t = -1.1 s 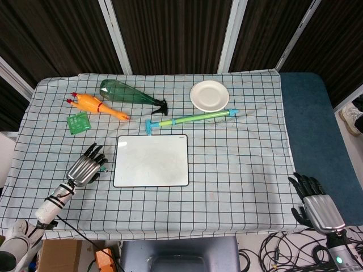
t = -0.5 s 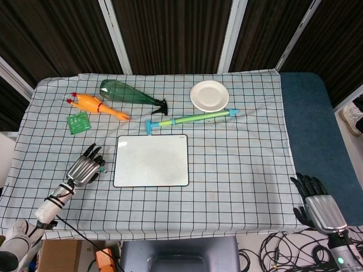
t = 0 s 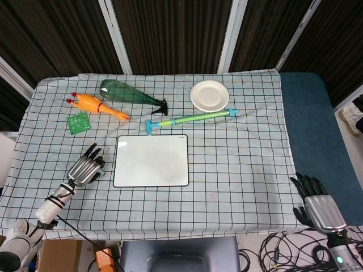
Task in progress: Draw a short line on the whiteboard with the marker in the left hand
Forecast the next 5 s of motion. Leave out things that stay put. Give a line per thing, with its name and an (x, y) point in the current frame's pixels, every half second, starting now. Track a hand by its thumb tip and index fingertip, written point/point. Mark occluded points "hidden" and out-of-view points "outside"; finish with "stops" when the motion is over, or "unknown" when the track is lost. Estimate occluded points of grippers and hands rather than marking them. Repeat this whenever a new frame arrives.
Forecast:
teal whiteboard marker: (95, 168) (96, 169) (97, 169) (105, 168) (120, 163) (138, 156) (152, 158) (156, 161) (155, 162) (154, 163) (149, 162)
left robot hand: (99, 173)/(104, 164) (100, 173)/(104, 165) (101, 173)/(106, 165) (110, 172)/(112, 165) (125, 166)/(126, 159) (143, 158)/(142, 152) (158, 159)/(157, 153) (162, 161)/(160, 155) (160, 162)/(158, 156) (159, 163)/(158, 158) (154, 162)/(153, 156)

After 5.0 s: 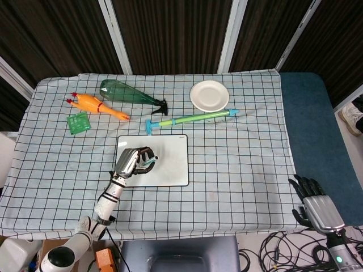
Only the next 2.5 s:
teal whiteboard marker: (149, 162) (143, 160) (136, 156) (119, 150) (91, 151) (87, 152)
left robot hand: (154, 162)/(153, 156) (148, 160)/(147, 155) (142, 156)/(140, 151) (126, 152)/(125, 146) (96, 154)/(95, 147) (92, 158)/(94, 146)

